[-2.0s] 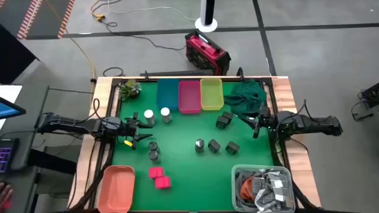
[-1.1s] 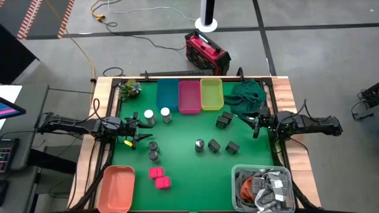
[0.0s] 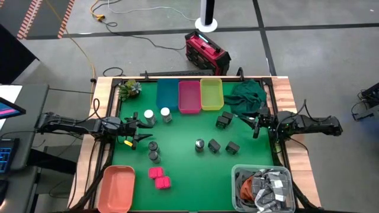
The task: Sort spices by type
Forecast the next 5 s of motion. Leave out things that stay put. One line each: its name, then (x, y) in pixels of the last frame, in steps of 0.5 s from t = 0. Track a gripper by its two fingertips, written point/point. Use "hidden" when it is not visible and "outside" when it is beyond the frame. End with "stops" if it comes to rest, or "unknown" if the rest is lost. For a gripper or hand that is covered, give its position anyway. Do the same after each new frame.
robot's left gripper: (153, 129)/(153, 135) (153, 129)/(153, 135) (153, 129)/(153, 135) (153, 129)/(153, 135) (153, 129)/(153, 135) (153, 129)/(153, 135) (153, 129)/(153, 135) (153, 129)/(153, 135) (153, 129)/(153, 135) (153, 128)/(153, 134) (148, 111)/(148, 115)
robot's right gripper: (240, 118)/(242, 113) (240, 118)/(242, 113) (240, 118)/(242, 113) (240, 118)/(242, 113) (240, 118)/(242, 113) (240, 118)/(242, 113) (240, 117)/(242, 112) (241, 116)/(242, 111) (241, 116)/(242, 111) (241, 116)/(242, 111) (247, 106)/(246, 104)

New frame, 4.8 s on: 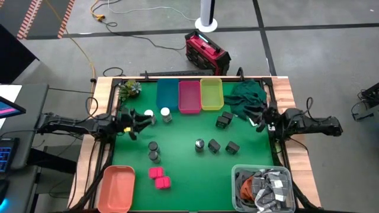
white-lidded spice jar: (150, 117) (150, 117) (150, 117) (150, 117) (150, 117) (150, 117) (150, 117) (150, 117) (150, 112) (153, 98) (160, 90)
robot's left gripper: (152, 116)/(152, 121) (144, 106)/(142, 108) (145, 106)/(143, 107) (137, 102)/(140, 105) (146, 106)/(152, 110) (148, 108)/(156, 112) (146, 112)/(154, 118) (149, 117)/(154, 121) (146, 115)/(150, 119) (149, 95)/(154, 99) (161, 82)/(165, 86)
robot's right gripper: (244, 109)/(245, 106) (247, 106)/(246, 104) (246, 104)/(245, 103) (231, 98)/(233, 95) (218, 99)/(223, 92) stops

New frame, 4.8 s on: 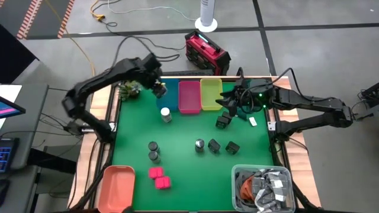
white-lidded spice jar: (158, 90) (161, 91) (164, 91) (166, 92) hidden hidden hidden (166, 92) (166, 92) hidden hidden
white-lidded spice jar: (166, 115) (166, 115) (166, 115) (166, 115) (166, 115) (166, 115) (166, 115) (166, 115) (166, 110) (165, 99) (163, 100)
robot's left gripper: (157, 87)/(161, 91) (164, 85)/(168, 89) (164, 86)/(170, 92) (166, 88)/(169, 97) (166, 103)/(167, 112) (164, 108)/(167, 116) (165, 112)/(167, 120) (168, 111)/(171, 119) (167, 114)/(169, 119) (169, 94)/(171, 100) (164, 94)/(165, 100)
robot's right gripper: (216, 100)/(220, 94) (216, 100)/(220, 93) (215, 98)/(220, 92) (215, 99)/(220, 92) (215, 102)/(219, 96) (215, 105)/(218, 98) (213, 106)/(217, 99) stops

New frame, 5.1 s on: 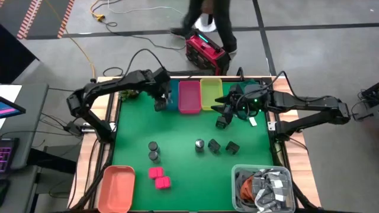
black-lidded spice jar: (154, 148) (154, 148) (154, 148) (154, 148) (154, 148) (154, 148) (154, 148) (154, 148) hidden hidden (172, 121)
robot's left gripper: (164, 95)/(165, 101) (163, 94)/(166, 104) (168, 101)/(170, 112) (153, 126)/(156, 137) (147, 137)/(155, 144) (149, 142)/(159, 146) (148, 144)/(159, 147) (149, 146)/(159, 150) (150, 147)/(157, 150) (154, 144)/(160, 146) (168, 121)/(173, 124)
robot's right gripper: (211, 107)/(215, 100) (211, 107)/(215, 100) (213, 111)/(217, 104) (210, 130)/(212, 120) (207, 129)/(209, 118) (209, 130)/(211, 119) (209, 130)/(210, 119) (208, 129)/(210, 119) (208, 129)/(210, 118) (208, 129)/(210, 118) (207, 126)/(209, 116)

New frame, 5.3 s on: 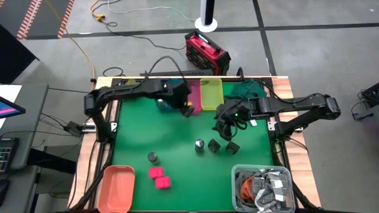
black-lidded spice jar: (185, 106) (188, 90) (189, 88) stops
robot's left gripper: (183, 105)/(188, 109) (185, 91)/(190, 94) (184, 87)/(188, 91) (185, 86)/(190, 92) (179, 83)/(183, 92) (174, 112)/(182, 120) (158, 132)/(166, 141) (150, 148)/(160, 152) (151, 152)/(161, 157) (149, 155)/(160, 161) (150, 158)/(156, 161)
robot's right gripper: (213, 129)/(215, 118) (211, 116)/(215, 107) (209, 106)/(214, 97) (209, 105)/(214, 97) (214, 106)/(219, 98) (219, 110)/(222, 100) (221, 112)/(223, 102) stops

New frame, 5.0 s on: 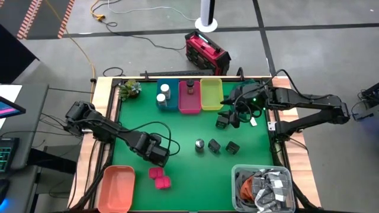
black-lidded spice jar: hidden hidden (175, 113) (185, 97) (188, 100) (188, 101) hidden hidden hidden (188, 101) (188, 101)
robot's left gripper: (150, 157)/(156, 161) (155, 145)/(161, 148) (170, 108)/(175, 111) (182, 95)/(187, 99) (186, 97)/(191, 102) (188, 83)/(193, 92) (195, 120)/(197, 130) (204, 137)/(207, 147) (202, 137)/(205, 147) (199, 141)/(202, 151) (200, 142)/(202, 146)
robot's right gripper: (218, 114)/(221, 103) (217, 113)/(220, 102) (214, 114)/(217, 104) (213, 111)/(216, 101) (214, 111)/(218, 102) (218, 112)/(222, 103) (224, 110)/(228, 101) (227, 109)/(231, 100) (230, 113)/(233, 103) stops

